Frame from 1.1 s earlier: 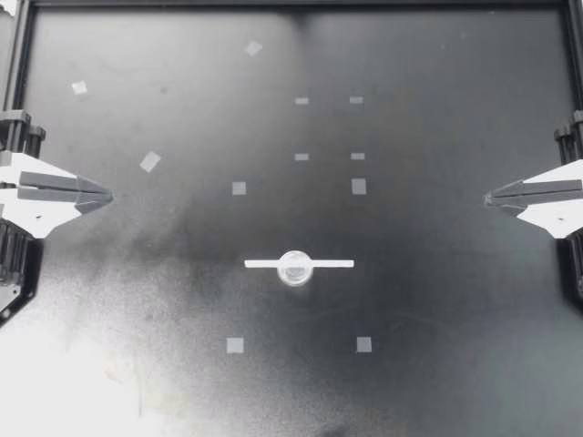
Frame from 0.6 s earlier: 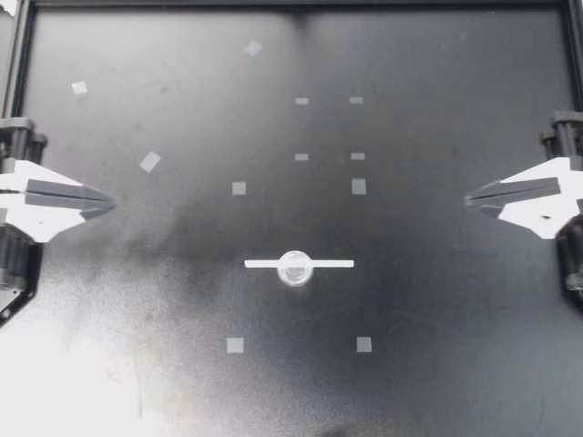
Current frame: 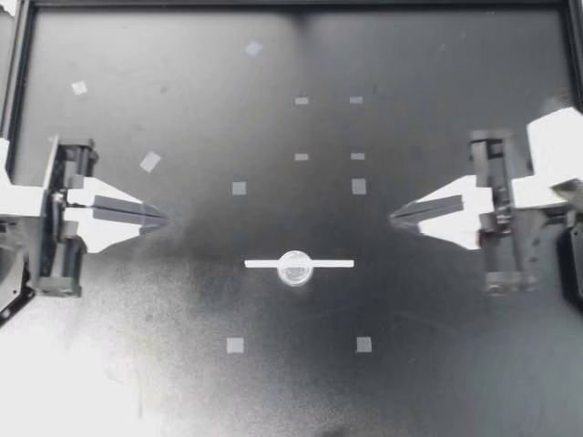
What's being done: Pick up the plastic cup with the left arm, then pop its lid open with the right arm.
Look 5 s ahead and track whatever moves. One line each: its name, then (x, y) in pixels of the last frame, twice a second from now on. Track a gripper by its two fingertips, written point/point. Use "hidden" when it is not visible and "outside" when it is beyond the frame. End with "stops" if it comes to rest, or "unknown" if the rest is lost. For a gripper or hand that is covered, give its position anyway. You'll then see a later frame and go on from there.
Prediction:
robot's left gripper: (152, 215)/(152, 215) (178, 227)/(178, 227) (195, 225)/(194, 243) (219, 227)/(219, 258) (242, 229)/(243, 273) (257, 240)/(257, 284) (269, 243)/(270, 286) (278, 246)/(279, 289) (287, 244)/(287, 287) stops
robot's right gripper: (404, 214)/(404, 214) (367, 239)/(367, 239) (332, 254)/(332, 254) (317, 260)/(317, 260) (308, 265)/(308, 265) (309, 266)/(309, 266) (310, 267)/(310, 267) (306, 266)/(306, 266) (311, 266)/(311, 266) (315, 266)/(315, 266) (317, 260)/(317, 260)

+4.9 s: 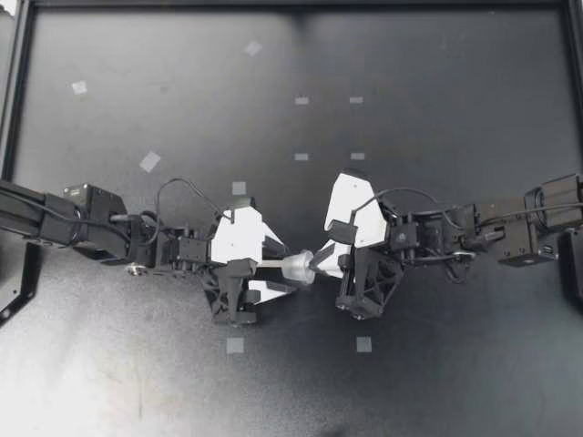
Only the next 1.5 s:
clear plastic cup with lid: (299, 268) (301, 258) (303, 248) (305, 240)
robot's left gripper: (287, 245)/(288, 286) (291, 256)/(291, 274) (286, 243)/(286, 263) (291, 227)/(290, 250)
robot's right gripper: (317, 260)/(317, 260) (318, 260)/(318, 260) (352, 250)/(353, 248) (348, 256)/(342, 252)

